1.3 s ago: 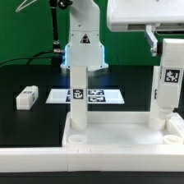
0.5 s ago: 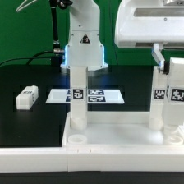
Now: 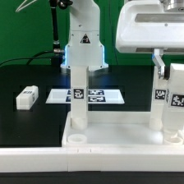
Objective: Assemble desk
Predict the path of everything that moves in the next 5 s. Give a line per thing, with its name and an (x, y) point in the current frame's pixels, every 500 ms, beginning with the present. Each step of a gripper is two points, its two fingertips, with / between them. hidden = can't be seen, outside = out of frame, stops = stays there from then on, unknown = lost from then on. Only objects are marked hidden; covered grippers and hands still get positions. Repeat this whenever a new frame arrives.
white table leg: (177, 101) (177, 103) (177, 106) (178, 108) (178, 108) (178, 108) (178, 108) (178, 108) (178, 108) (180, 109) (181, 110)
gripper: (171, 77)/outside (174, 82)/outside (174, 86)/outside (170, 86)/outside (162, 86)/outside (153, 67)/outside (146, 60)/outside (148, 61)/outside (173, 76)/outside (176, 84)/outside (182, 85)/outside

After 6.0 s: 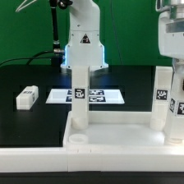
gripper: (181, 87)/outside outside (172, 85)/outside (166, 86)/outside (156, 92)/outside (163, 93)/outside (168, 94)/outside (175, 94)/(180, 97) (176, 93)/(182, 98) (164, 94)/outside (158, 91)/outside

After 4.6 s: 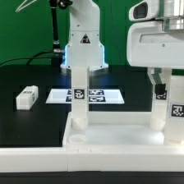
gripper: (163, 94)/outside (158, 91)/outside (168, 92)/outside (169, 91)/(174, 95) (169, 91)/(174, 96) (162, 91)/outside (162, 90)/outside (174, 93)/outside (176, 91)/outside (172, 92)/(173, 96) (174, 91)/outside

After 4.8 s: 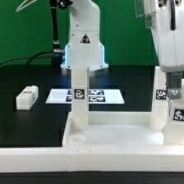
gripper: (173, 92)/(175, 96) (177, 93)/outside (163, 96)/outside (170, 100)/outside (173, 98)/(182, 103) (178, 98)/(180, 103) (172, 95)/outside (157, 99)/outside (167, 100)/outside (169, 98)/(179, 103) (173, 98)/(173, 102)

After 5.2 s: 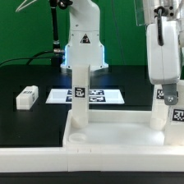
gripper: (173, 98)/(172, 102) (157, 81)/(158, 88) (145, 70)/(145, 74) (128, 62)/(131, 63) (102, 47)/(114, 42) (82, 52)/(107, 47) (46, 52)/(74, 47) (46, 52)/(74, 47) (39, 54)/(70, 49) (14, 58)/(42, 53) (3, 82)/(31, 77)

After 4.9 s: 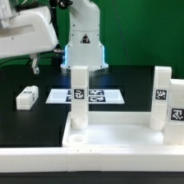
white table leg: (27, 97) (27, 97) (27, 97) (27, 97) (27, 97) (27, 98) (27, 98) (26, 70) (20, 63) (6, 43) (13, 37)
gripper: (3, 79)/(31, 75) (6, 80)/(34, 76) (5, 93)/(32, 90) (6, 97)/(31, 95) (12, 98)/(36, 98) (19, 98)/(29, 98) (18, 98)/(29, 98) (16, 67)/(28, 66) (10, 67)/(22, 66) outside (3, 21)/(22, 20)

